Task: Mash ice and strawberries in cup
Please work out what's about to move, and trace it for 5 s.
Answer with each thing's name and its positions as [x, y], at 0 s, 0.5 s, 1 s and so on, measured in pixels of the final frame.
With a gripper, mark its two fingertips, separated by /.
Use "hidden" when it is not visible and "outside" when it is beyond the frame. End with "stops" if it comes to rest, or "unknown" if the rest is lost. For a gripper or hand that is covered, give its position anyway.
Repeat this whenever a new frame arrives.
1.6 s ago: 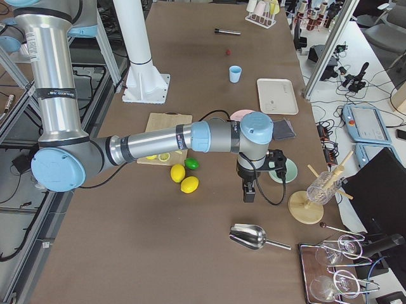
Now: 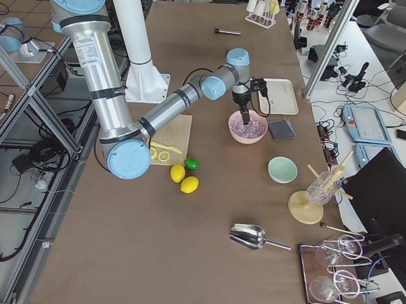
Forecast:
robot's right gripper: [242, 111]/[246, 125] [243, 109]/[243, 120] [245, 107]/[243, 118] [248, 110]/[245, 121] [248, 115]/[245, 124] [246, 119]/[243, 127] [245, 124]/[243, 131] stops

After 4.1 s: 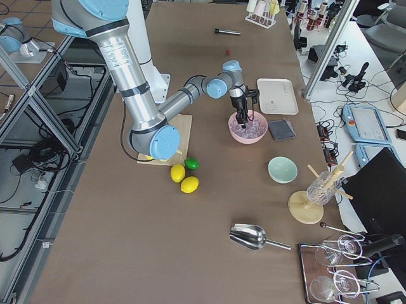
clear ice cube: [245, 130] [245, 130] [245, 129] [244, 127] [244, 126] [244, 121] [246, 102] [243, 89] [239, 76] [237, 67] [238, 67]
robot's right gripper: [246, 123]/[244, 128] [247, 124]/[245, 129] [247, 127]/[244, 131] [245, 128]/[243, 132] [244, 128]/[243, 130] [245, 119]/[244, 122] [248, 98]/[247, 101] [249, 77]/[249, 80] [238, 62]/[238, 65] stops

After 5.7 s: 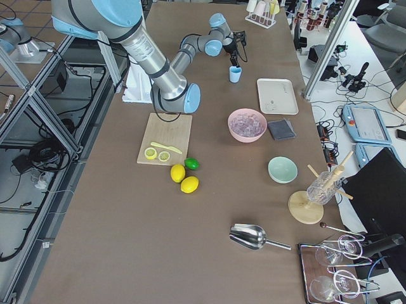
robot's right gripper: [239, 56]/[239, 67] [255, 68]/[252, 79] [264, 92]/[264, 102] [265, 109]/[260, 118] [267, 117]/[261, 125] [267, 123]/[262, 129] [261, 126]/[255, 132] [259, 130]/[254, 135] [257, 131]/[250, 134] [255, 132]/[248, 135] [254, 128]/[248, 130]

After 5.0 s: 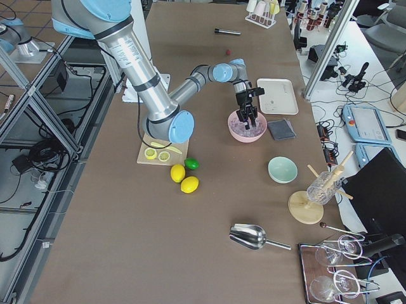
clear ice cube: [252, 135] [252, 135] [252, 135] [252, 135] [252, 136] [251, 126] [248, 104] [244, 82] [236, 67] stops
robot's right gripper: [254, 128]/[248, 130] [253, 130]/[248, 132] [254, 132]/[249, 134] [255, 134]/[250, 136] [255, 138]/[250, 139] [254, 136]/[251, 137] [257, 114]/[254, 116] [245, 79]/[243, 81] [237, 62]/[236, 65] stops

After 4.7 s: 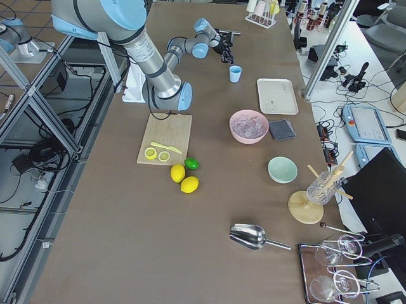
robot's right gripper: [233, 60]/[233, 63] [236, 62]/[236, 65] [237, 63]/[237, 67] [239, 60]/[238, 70] [254, 83]/[252, 94] [262, 108]/[258, 118] [258, 121]/[254, 131] [253, 126]/[249, 134] [252, 127]/[249, 134] stops

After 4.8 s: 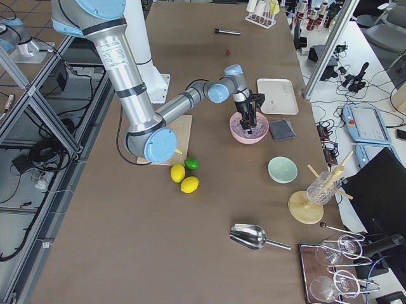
clear ice cube: [249, 132] [249, 132] [249, 132] [251, 128] [252, 120] [247, 81] [242, 73] [239, 69] hidden hidden hidden
robot's right gripper: [254, 128]/[250, 134] [252, 130]/[249, 136] [250, 132]/[248, 136] [252, 131]/[250, 134] [254, 119]/[252, 122] [250, 77]/[249, 80] [244, 60]/[244, 63] [240, 67]/[240, 69] [238, 66]/[238, 69] [239, 66]/[240, 74] [249, 90]/[252, 101]

